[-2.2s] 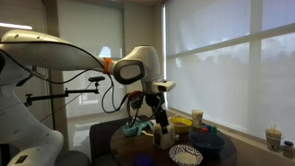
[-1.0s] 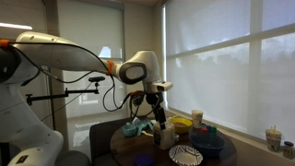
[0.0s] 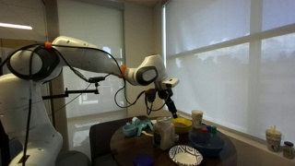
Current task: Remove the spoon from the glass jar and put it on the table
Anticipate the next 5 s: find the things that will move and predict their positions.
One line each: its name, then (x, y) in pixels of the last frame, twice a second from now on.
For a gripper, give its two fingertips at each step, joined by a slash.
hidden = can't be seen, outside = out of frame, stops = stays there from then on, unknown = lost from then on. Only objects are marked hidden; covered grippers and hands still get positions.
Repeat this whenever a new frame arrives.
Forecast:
white plastic spoon: (167, 121) (167, 121) (167, 121) (167, 121) (167, 120) (170, 115) (172, 110) (169, 112) (169, 112) (169, 109) (170, 107)
gripper: (176, 117)/(171, 111) (175, 120)/(171, 113) (174, 120)/(172, 116) (172, 119)/(172, 118) (173, 118)/(172, 117) (176, 110)/(175, 109) (176, 105)/(175, 105) (173, 108)/(172, 107) (173, 108)/(172, 107) (173, 106)/(172, 105) (175, 105)/(174, 103)

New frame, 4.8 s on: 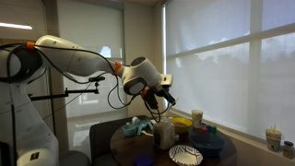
white plastic spoon: (169, 108) (170, 107) (169, 105) (169, 106) (169, 107) (170, 107) (168, 108) (164, 108) (153, 113) (146, 120) (143, 123)
gripper: (174, 104)/(173, 103) (175, 104)/(174, 103) (173, 101)/(171, 100) (173, 106)/(172, 104) (174, 105)/(173, 103) (174, 103)/(173, 102) (174, 104)/(172, 102) (170, 106)/(169, 104) (159, 110)/(159, 109) (154, 120)/(154, 119) (151, 122)/(152, 120)

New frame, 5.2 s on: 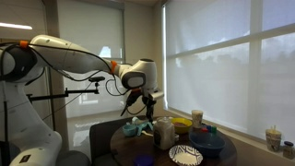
white plastic spoon: (142, 123) (139, 131) (135, 138) (132, 144) stops
gripper: (151, 122)/(151, 120) (145, 128)/(146, 127) (139, 140)/(140, 139) (136, 146)/(137, 145) (136, 148)/(137, 147) (138, 148)/(139, 147) (138, 148)/(139, 146) (138, 147)/(140, 143) (139, 132)/(143, 124) (138, 114)/(141, 108) (139, 103)/(142, 99)

